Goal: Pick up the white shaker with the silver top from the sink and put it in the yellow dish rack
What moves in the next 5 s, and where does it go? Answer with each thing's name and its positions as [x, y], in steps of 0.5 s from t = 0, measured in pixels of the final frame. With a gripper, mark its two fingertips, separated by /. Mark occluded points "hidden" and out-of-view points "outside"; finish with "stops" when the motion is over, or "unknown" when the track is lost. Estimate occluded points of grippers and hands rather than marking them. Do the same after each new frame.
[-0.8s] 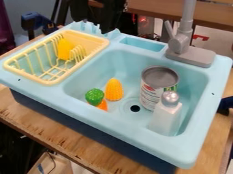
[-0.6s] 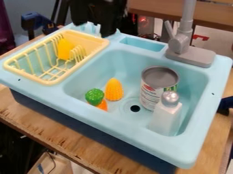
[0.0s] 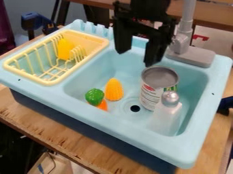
white shaker with silver top: [166, 116] [166, 116] [166, 116] [166, 116] [167, 117] [164, 112] [123, 66] [79, 36] [54, 31] [42, 46] [44, 57]
black robot gripper: [122, 52]/[151, 65] [136, 76]/[165, 90] [145, 88]/[174, 104] [151, 96]/[179, 113] [156, 100]/[178, 114] [154, 96]/[172, 105] [112, 47]/[129, 54] [68, 17]/[85, 24] [45, 14]/[60, 21] [32, 30]/[46, 37] [33, 43]/[48, 50]

